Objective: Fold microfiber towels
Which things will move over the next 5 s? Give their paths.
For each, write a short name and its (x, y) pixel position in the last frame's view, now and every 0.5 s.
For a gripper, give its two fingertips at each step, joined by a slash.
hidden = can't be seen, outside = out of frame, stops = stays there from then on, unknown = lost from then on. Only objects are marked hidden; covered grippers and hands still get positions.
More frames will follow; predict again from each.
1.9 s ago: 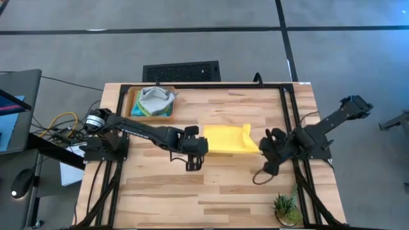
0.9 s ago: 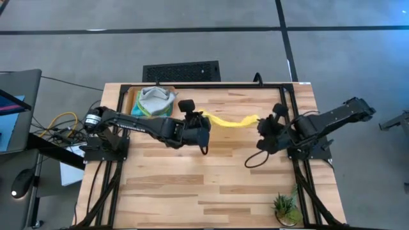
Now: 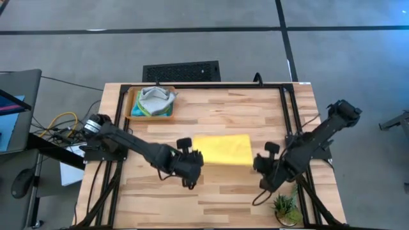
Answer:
robot's left gripper: (196, 162)/(196, 162) (194, 174)/(194, 174) (192, 157)/(192, 157) (194, 149)/(194, 149) (193, 143)/(195, 148) (201, 164)/(200, 169) (200, 156)/(200, 160) (198, 145)/(198, 149) (196, 160)/(195, 164) (200, 163)/(200, 167) (199, 162)/(199, 166)
robot's right gripper: (259, 165)/(259, 165) (256, 168)/(256, 168) (251, 152)/(251, 151) (251, 144)/(251, 142) (250, 144)/(252, 137) (250, 151)/(250, 142) (249, 151)/(250, 143) (249, 151)/(250, 143) (249, 150)/(250, 142) (249, 153)/(250, 145) (245, 159)/(245, 151)

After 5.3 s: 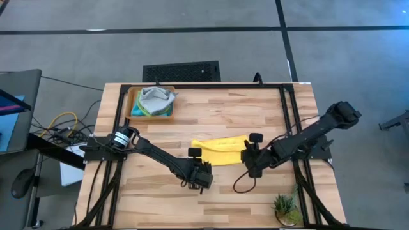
yellow microfiber towel: (221, 151) (221, 151) (226, 149) (242, 148) (244, 147) (247, 146) stops
robot's left gripper: (199, 162)/(199, 166) (199, 163)/(199, 163) (210, 156)/(210, 156) (228, 145)/(228, 145) (242, 135)/(242, 135) (248, 135)/(248, 135) (251, 138)/(251, 138) (252, 135)/(251, 141) (236, 136)/(235, 144) (235, 150)/(232, 157) (239, 149)/(237, 156)
robot's right gripper: (244, 157)/(244, 150) (244, 155)/(244, 148) (247, 153)/(248, 147) (257, 147)/(259, 140) (258, 146)/(260, 139) (266, 142)/(267, 135) (266, 141)/(269, 135) (266, 141)/(269, 135) (260, 149)/(261, 142) (256, 158)/(256, 151) (256, 159)/(256, 152)

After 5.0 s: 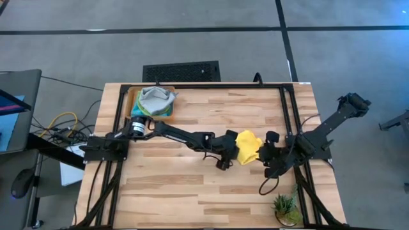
yellow microfiber towel: (248, 148) (248, 147) (249, 146) (243, 143) (233, 141) (216, 127) (187, 103) (158, 85) (137, 82) (155, 91) (160, 96)
robot's left gripper: (239, 149)/(237, 156) (238, 147)/(237, 154) (236, 151)/(236, 152) (231, 148)/(231, 148) (225, 140)/(225, 140) (212, 122)/(212, 122) (183, 97)/(183, 97) (155, 74)/(155, 74) (141, 75)/(141, 75) (154, 91)/(154, 91) (165, 98)/(165, 98)
robot's right gripper: (256, 159)/(256, 152) (256, 159)/(256, 152) (256, 159)/(256, 152) (256, 159)/(256, 152) (256, 159)/(256, 152) (255, 157)/(256, 150) (253, 152)/(254, 145) (251, 145)/(253, 138) (251, 140)/(253, 133) (250, 135)/(253, 129) (251, 136)/(253, 130)

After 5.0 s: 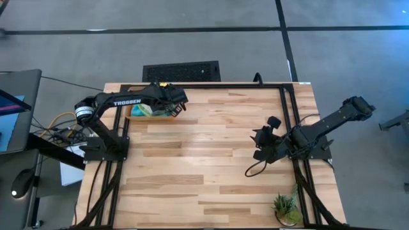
robot's left gripper: (165, 98)/(165, 98) (164, 97)/(168, 101) (166, 99)/(167, 100) (170, 112)/(170, 112) (174, 123)/(174, 123) (170, 127)/(170, 127) (168, 129)/(168, 129) (163, 133)/(163, 133) (164, 129)/(164, 129) (156, 115)/(156, 115) (155, 113)/(155, 113)
robot's right gripper: (251, 136)/(253, 130) (251, 136)/(254, 129) (255, 129)/(257, 125) (264, 127)/(264, 126) (264, 132)/(264, 132) stops

